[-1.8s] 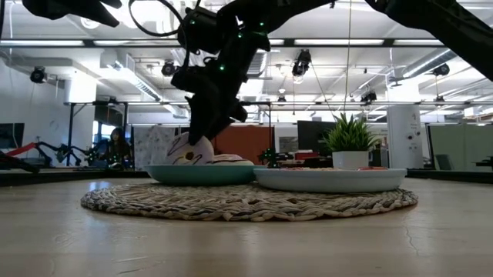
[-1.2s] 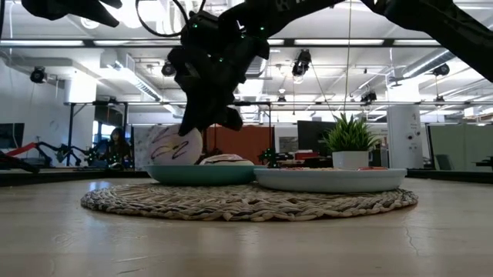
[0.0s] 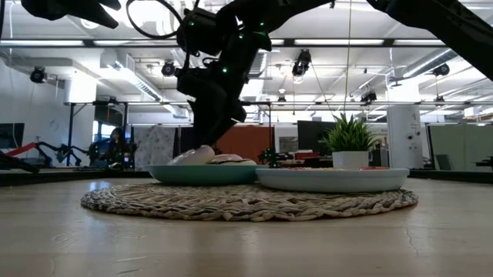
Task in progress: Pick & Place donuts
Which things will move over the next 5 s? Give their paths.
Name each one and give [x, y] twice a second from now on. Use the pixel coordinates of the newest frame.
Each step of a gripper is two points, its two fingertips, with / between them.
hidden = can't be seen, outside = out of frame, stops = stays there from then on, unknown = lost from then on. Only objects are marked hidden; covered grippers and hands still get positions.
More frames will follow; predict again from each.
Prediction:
white plate: [332, 179] [342, 180] [346, 180] stops
round woven placemat: [249, 201] [259, 202] [263, 202] stops
robot's left gripper: [116, 19]/[120, 6] [117, 21]/[121, 10] [121, 23]/[126, 12] [138, 19]/[143, 9] [175, 2]/outside [150, 3]/outside [132, 76]/[125, 61] [117, 122]/[112, 113] [134, 101]/[135, 92] [130, 75]/[129, 63] [124, 86]/[128, 79]
robot's right gripper: [195, 148]/[203, 148] [204, 134]/[210, 135] [215, 91]/[218, 97] [311, 67]/[314, 78] outside/[367, 20] [404, 13]/[392, 35] [414, 47]/[402, 67] [414, 42]/[401, 63] [414, 44]/[401, 64] [411, 59]/[400, 79] [410, 73]/[400, 92]

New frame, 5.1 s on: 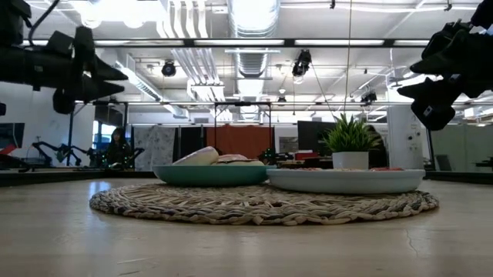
robot's left gripper: [122, 85]/[126, 77] [129, 70]/[126, 57] [126, 78]/[122, 67] [127, 77]/[122, 72] [128, 82]/[124, 75] stops
robot's right gripper: [410, 73]/[399, 91] [410, 73]/[399, 91] [410, 73]/[399, 91] [410, 73]/[399, 91] [410, 73]/[399, 91] [410, 70]/[399, 88] [398, 37]/[387, 49] [406, 56]/[392, 65] [404, 61]/[391, 70] stops

